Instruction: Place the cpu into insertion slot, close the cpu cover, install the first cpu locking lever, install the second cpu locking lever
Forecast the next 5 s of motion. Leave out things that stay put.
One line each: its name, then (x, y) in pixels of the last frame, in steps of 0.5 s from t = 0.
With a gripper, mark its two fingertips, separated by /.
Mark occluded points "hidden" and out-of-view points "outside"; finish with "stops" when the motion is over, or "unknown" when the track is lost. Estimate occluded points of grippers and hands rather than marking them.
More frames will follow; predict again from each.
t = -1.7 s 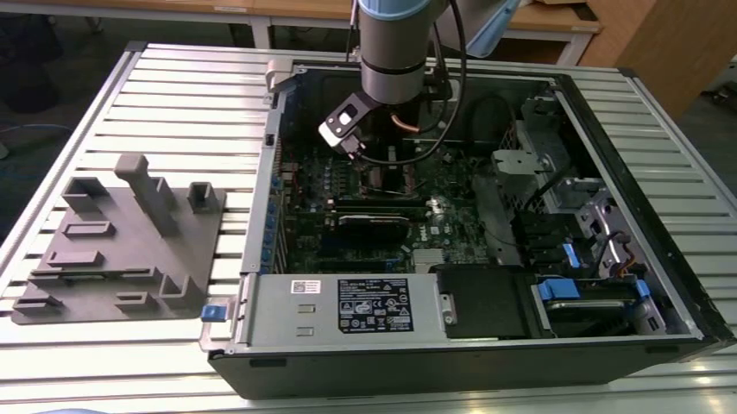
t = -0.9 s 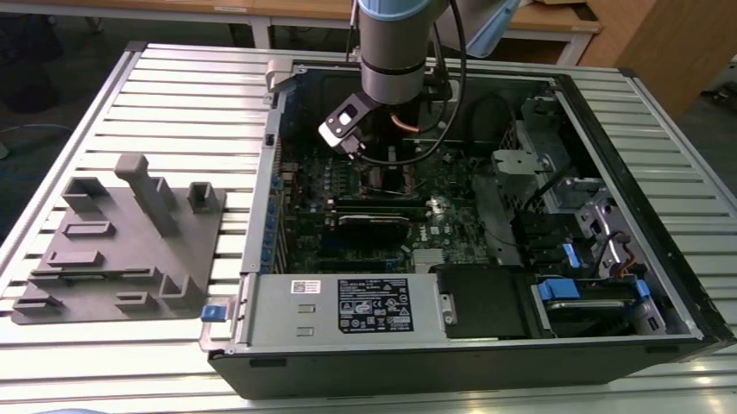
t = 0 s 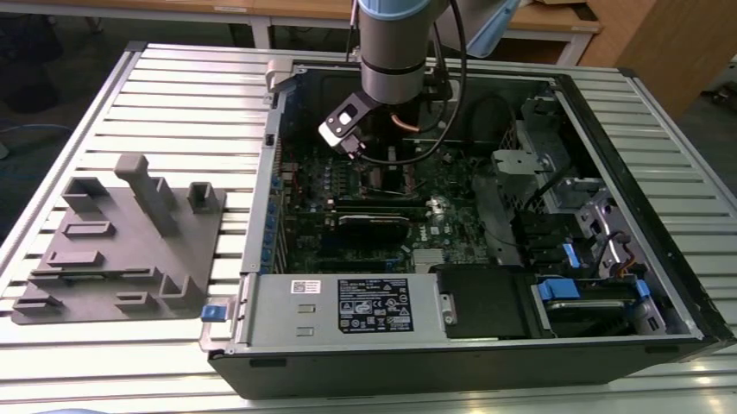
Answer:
gripper: (390, 199)/(388, 177) (390, 199)/(388, 178) (390, 200)/(388, 177) (391, 201)/(388, 176) (391, 199)/(388, 174) (392, 196)/(389, 171) (392, 195)/(389, 170) (392, 195)/(389, 170) (391, 192)/(390, 175) (391, 188)/(390, 179) (390, 184)/(390, 183)

